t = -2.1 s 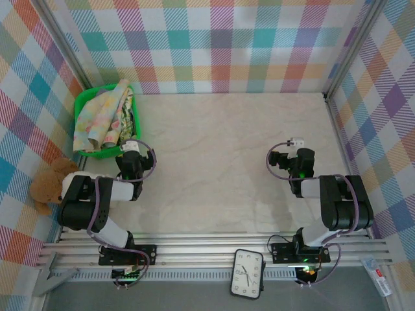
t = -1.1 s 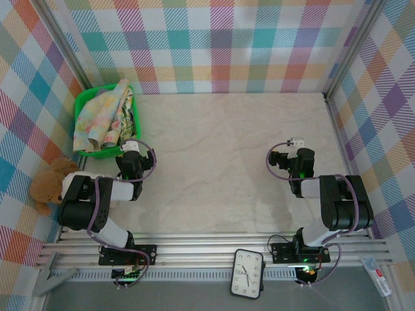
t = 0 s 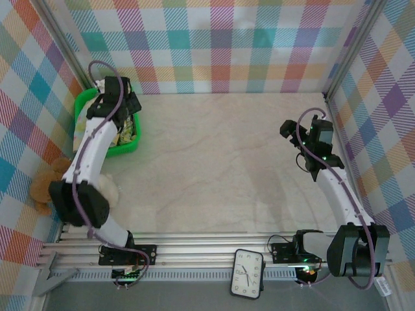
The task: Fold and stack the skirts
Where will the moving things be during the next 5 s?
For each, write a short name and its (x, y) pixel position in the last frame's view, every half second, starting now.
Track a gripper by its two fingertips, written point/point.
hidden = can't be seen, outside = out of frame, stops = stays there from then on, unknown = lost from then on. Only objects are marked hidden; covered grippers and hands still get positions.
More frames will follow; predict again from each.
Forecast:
pastel floral skirt: (101, 119) (103, 118) (113, 119) (159, 126) (196, 135) (213, 142) (211, 142) (242, 127) (232, 135) (222, 143) (220, 144)
robot's left gripper: (104, 112)/(128, 102) (90, 120)/(108, 116) (110, 108)/(110, 108) (200, 107)/(200, 107) (251, 139)/(252, 139) (239, 154)/(239, 154) (238, 151)/(238, 152) (233, 107)/(233, 108) (222, 113)/(222, 113) (178, 149)/(196, 140) (159, 158)/(178, 146)
robot's right gripper: (287, 125)/(305, 138) (283, 131)/(301, 144) (284, 134)/(301, 148) (278, 134)/(294, 147) (275, 142)/(291, 156) (259, 142)/(266, 160) (238, 146)/(239, 152) (251, 100)/(252, 101) (246, 101)/(247, 102) (230, 128)/(249, 135) (219, 139)/(235, 140)

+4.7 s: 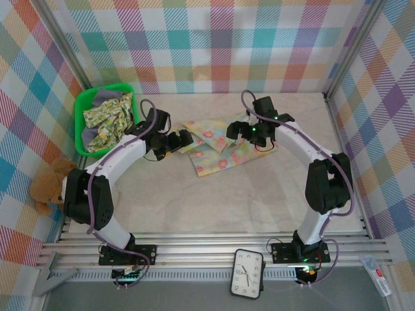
pastel floral skirt: (222, 143) (219, 144) (218, 144) (225, 145) (233, 147) (239, 148) (239, 148) (238, 149) (230, 133) (222, 132) (220, 151)
robot's left gripper: (170, 152)/(189, 142) (151, 158)/(169, 144) (145, 162)/(163, 148) (148, 160)/(168, 149) (181, 154)/(199, 159) (201, 170)/(210, 178) (205, 173)/(211, 179) (203, 166)/(203, 166) (173, 93)/(174, 93) (158, 79)/(159, 79) (172, 96)/(172, 96)
robot's right gripper: (229, 136)/(249, 141) (211, 144)/(225, 137) (215, 148)/(223, 138) (238, 139)/(238, 138) (269, 142)/(269, 142) (267, 141)/(267, 141) (266, 141)/(266, 140) (267, 136)/(267, 136) (279, 89)/(280, 89) (288, 100)/(289, 100) (267, 90)/(268, 90)

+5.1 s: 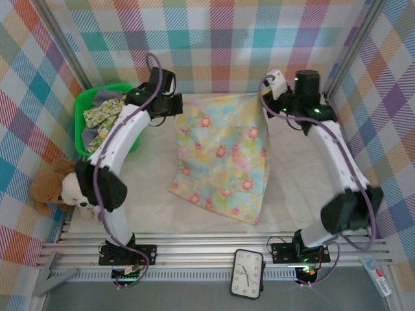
pastel floral skirt: (223, 155) (215, 146) stops
robot's left gripper: (174, 107)/(175, 107) (167, 113)/(188, 108) (175, 158)/(192, 147) (183, 168)/(197, 153) (182, 178)/(197, 164) (177, 170)/(195, 159) (153, 166)/(172, 152) (151, 173)/(169, 158) (154, 176)/(171, 160) (158, 188)/(172, 171) (166, 185)/(174, 173)
robot's right gripper: (261, 95)/(262, 95) (251, 102)/(271, 99) (241, 121)/(255, 132) (224, 147)/(238, 161) (232, 163)/(248, 176) (245, 171)/(262, 185) (252, 181)/(261, 192) (253, 177)/(260, 187) (253, 179)/(261, 189) (257, 183)/(258, 184) (258, 182)/(258, 182)

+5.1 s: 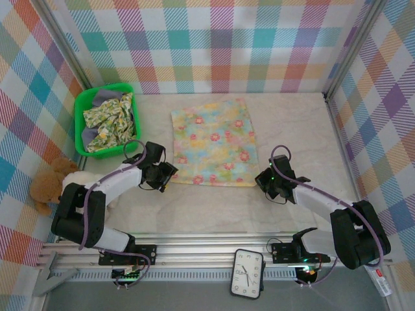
robot's left gripper: (168, 184)/(175, 174) (171, 187)/(177, 179) (173, 179)/(178, 173) (172, 183)/(178, 177) (174, 180)/(174, 179) (171, 178)/(171, 178) (167, 140)/(167, 139) (171, 130)/(171, 130) (169, 133)/(169, 133) (166, 130)/(182, 119) (181, 137)/(196, 124)
robot's right gripper: (257, 181)/(258, 182) (256, 181)/(256, 181) (256, 180)/(256, 181) (256, 180)/(256, 181) (258, 179)/(258, 180) (263, 170)/(263, 170) (256, 118)/(256, 118) (248, 109)/(249, 109) (243, 111)/(243, 111) (233, 103)/(245, 110) (217, 113)/(230, 122)

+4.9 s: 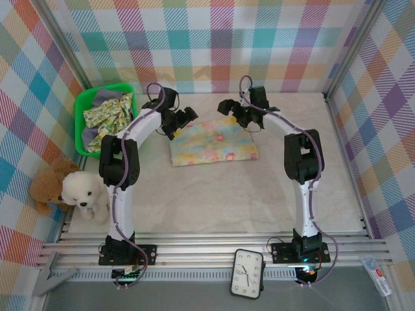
pastel floral skirt: (213, 141) (215, 148) (216, 154) (217, 154) (217, 154) (216, 154) (215, 154) stops
robot's left gripper: (179, 134)/(195, 120) (182, 147)/(198, 134) (185, 141)/(201, 129) (185, 144)/(201, 133) (167, 159)/(179, 148) (173, 166)/(182, 158) (183, 162)/(190, 156) (177, 163)/(178, 162) (166, 165)/(181, 159) (167, 168)/(180, 160) (178, 163)/(183, 160)
robot's right gripper: (219, 110)/(231, 119) (219, 127)/(232, 138) (222, 134)/(236, 145) (223, 139)/(238, 151) (219, 139)/(234, 150) (220, 143)/(236, 154) (221, 144)/(236, 156) (226, 145)/(236, 152) (230, 151)/(232, 152) (234, 159)/(234, 159) (234, 159)/(234, 159)

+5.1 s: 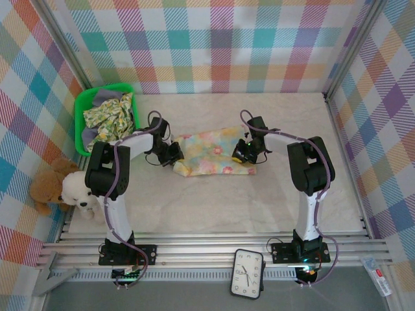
pastel floral skirt: (213, 153) (207, 152) (214, 152) (217, 153) (218, 153) (219, 154) (219, 155) (218, 160) stops
robot's left gripper: (182, 161)/(183, 161) (172, 160)/(172, 160) (196, 143)/(197, 143) (219, 154)/(220, 154) (215, 155)/(222, 153) (207, 136)/(225, 130) (205, 137)/(222, 128) (198, 162)/(214, 149) (191, 158)/(211, 149) (186, 155)/(198, 151) (195, 152)/(198, 151)
robot's right gripper: (234, 159)/(234, 159) (234, 159)/(234, 160) (230, 165)/(230, 165) (229, 164)/(229, 164) (229, 164)/(229, 164) (238, 150)/(248, 156) (204, 152)/(220, 159) (221, 152)/(236, 161) (230, 138)/(245, 141) (234, 148)/(243, 150) (234, 151)/(237, 152)

